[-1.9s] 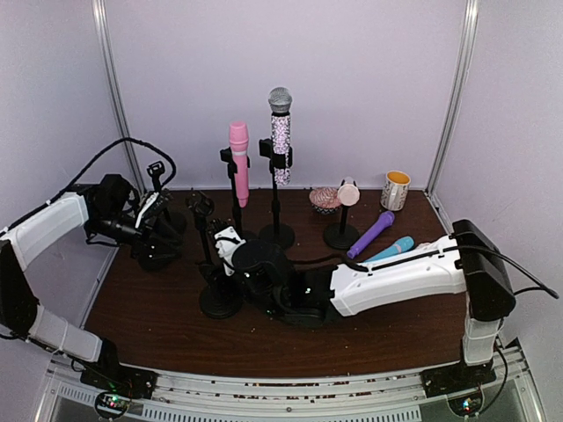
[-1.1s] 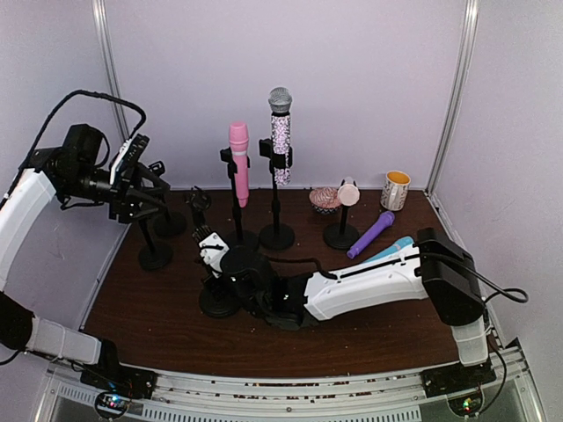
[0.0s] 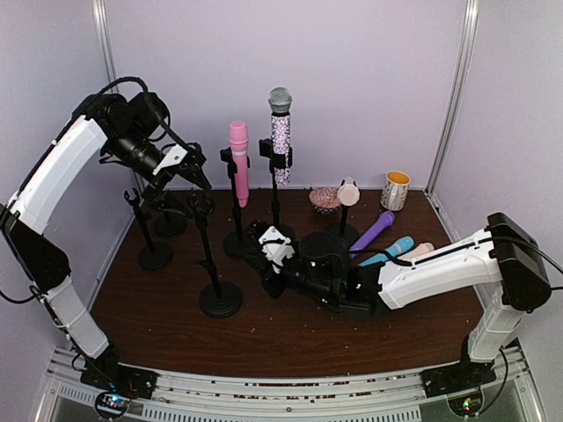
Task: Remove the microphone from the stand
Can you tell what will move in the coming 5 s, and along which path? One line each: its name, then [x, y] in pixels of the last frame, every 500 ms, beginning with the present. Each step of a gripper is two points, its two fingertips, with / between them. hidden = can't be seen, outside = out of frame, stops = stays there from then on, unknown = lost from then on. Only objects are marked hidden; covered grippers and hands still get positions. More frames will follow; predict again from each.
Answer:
empty black microphone stand: [214, 263] [217, 262] [217, 240] [216, 234] [216, 233] [216, 233] [215, 232] stops
left gripper: [194, 215]/[210, 188] [208, 201]/[217, 192] [206, 184]/[217, 175] [202, 173]/[214, 162] [167, 185]/[176, 174] [151, 198]/[160, 189] [153, 205]/[162, 195] stops
right gripper: [245, 258]/[254, 245] [259, 251]/[266, 237] [262, 245]/[271, 232] [234, 246]/[239, 233] [212, 247]/[217, 236] [205, 251]/[212, 240] [201, 242]/[211, 233] [202, 243]/[210, 233] [201, 243]/[210, 234] [212, 241]/[220, 230] [209, 235]/[216, 224]

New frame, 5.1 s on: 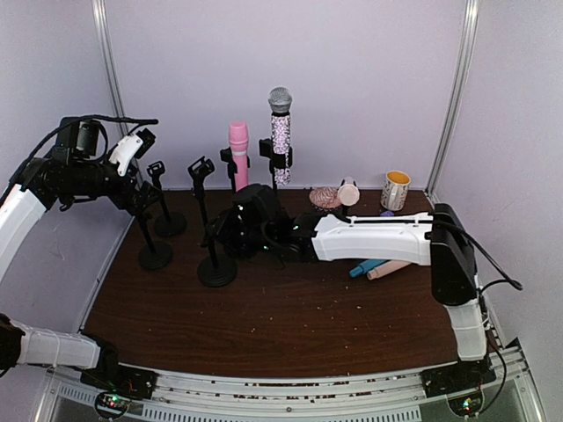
empty black microphone stand: [210, 232] [210, 232] [210, 232] [211, 232] [220, 234] [252, 243] [260, 244] [266, 240] [273, 237] stops
left gripper: [153, 205]/[162, 195] [153, 205]/[162, 195] [154, 207]/[163, 198] [157, 210]/[165, 200] [157, 210]/[165, 201] [158, 210]/[166, 202] [164, 212]/[171, 204] [172, 212]/[179, 205] [180, 213]/[187, 206] [181, 211]/[188, 205] [177, 207]/[184, 201]
right gripper: [206, 233]/[213, 222] [196, 250]/[208, 238] [195, 246]/[207, 236] [200, 243]/[210, 234] [211, 245]/[220, 237] [250, 256]/[257, 247] [254, 259]/[262, 250] [261, 257]/[270, 249] [268, 255]/[278, 247] [294, 254]/[294, 241] [308, 253]/[304, 239]

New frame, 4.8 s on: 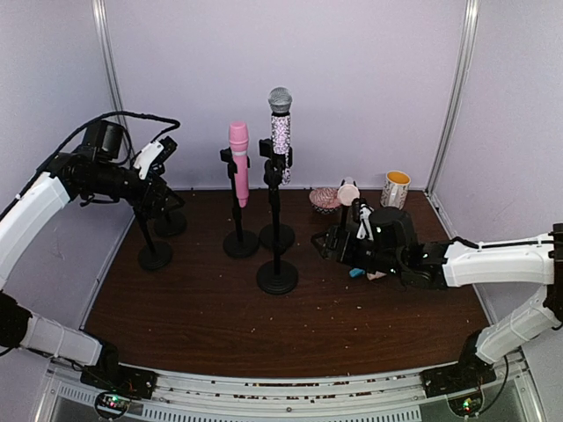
pale pink microphone: [348, 193] [334, 188] stops
right gripper: [319, 254]/[312, 238] [284, 251]/[287, 241] [274, 259]/[279, 250] [272, 259]/[279, 250] [272, 259]/[279, 249] [271, 257]/[278, 248] [269, 256]/[277, 246] [268, 255]/[276, 246] [265, 256]/[279, 249] [270, 257]/[283, 251] [280, 254]/[287, 247]

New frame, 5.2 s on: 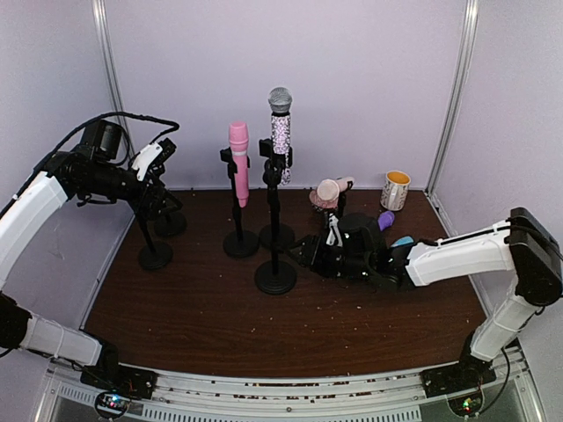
empty black microphone stand: [274, 236] [274, 236] [274, 236] [274, 236] [268, 238] [264, 236] [268, 233] [275, 234] [281, 235] [286, 236] [289, 238]
left gripper: [176, 210]/[182, 205] [176, 210]/[182, 205] [176, 210]/[182, 205] [175, 210]/[181, 205] [175, 210]/[181, 205] [182, 212]/[189, 207] [207, 210]/[213, 205] [240, 203]/[246, 198] [261, 201]/[267, 195] [271, 201]/[277, 196] [277, 204]/[283, 199]
right gripper: [285, 252]/[289, 245] [277, 254]/[280, 244] [272, 254]/[274, 243] [274, 251]/[276, 242] [273, 253]/[278, 244] [274, 251]/[281, 242] [277, 248]/[283, 240] [278, 250]/[283, 243] [280, 252]/[286, 244] [283, 254]/[290, 245] [285, 255]/[293, 247]

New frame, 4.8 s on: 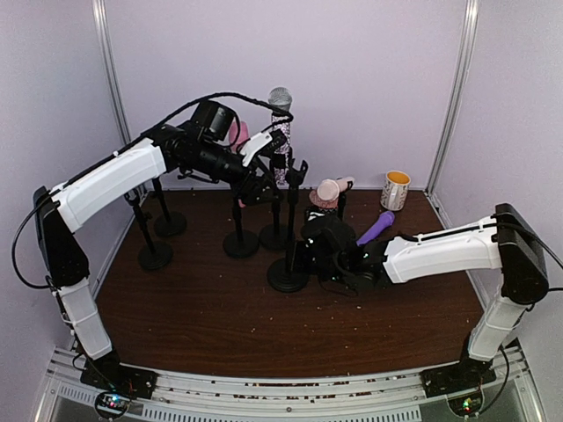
empty black microphone stand: [289, 237] [289, 239] [289, 239] [289, 240] [287, 241] [285, 242] [286, 248] [292, 255] [292, 263] stops
left gripper: [277, 201]/[283, 196] [266, 206]/[272, 201] [234, 207]/[239, 202] [217, 207]/[222, 202] [214, 207]/[219, 203] [212, 207]/[217, 203] [210, 207]/[216, 203] [211, 208]/[216, 204] [218, 211]/[223, 207] [273, 240]/[279, 232] [286, 248]/[291, 239]
right gripper: [285, 255]/[293, 246] [285, 256]/[293, 247] [284, 256]/[291, 248] [283, 256]/[290, 248] [281, 256]/[290, 248] [280, 255]/[290, 248] [283, 256]/[293, 248] [299, 255]/[305, 243] [325, 252]/[319, 230] [360, 238]/[355, 213] [370, 233]/[365, 208]

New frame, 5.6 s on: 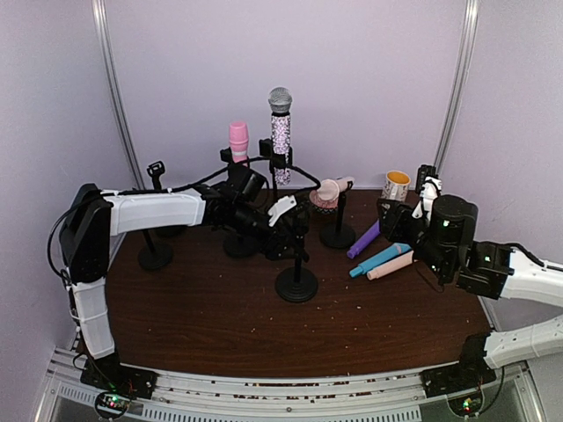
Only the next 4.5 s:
empty black microphone stand: [297, 261] [297, 259] [280, 258] [227, 254] [201, 237] [197, 216] [198, 209] stops
left gripper: [302, 258]/[306, 247] [304, 250]/[308, 242] [286, 249]/[290, 241] [230, 246]/[234, 237] [202, 227]/[206, 220] [199, 203]/[204, 196] [199, 197]/[205, 191] [198, 200]/[207, 191] [196, 203]/[210, 189] [177, 182]/[192, 172]
right gripper: [382, 228]/[377, 202] [380, 230]/[376, 205] [380, 229]/[375, 204] [379, 227]/[375, 202] [379, 229]/[375, 205] [376, 230]/[371, 206] [372, 226]/[368, 201] [370, 223]/[367, 199] [370, 223]/[367, 199] [374, 208]/[374, 183]

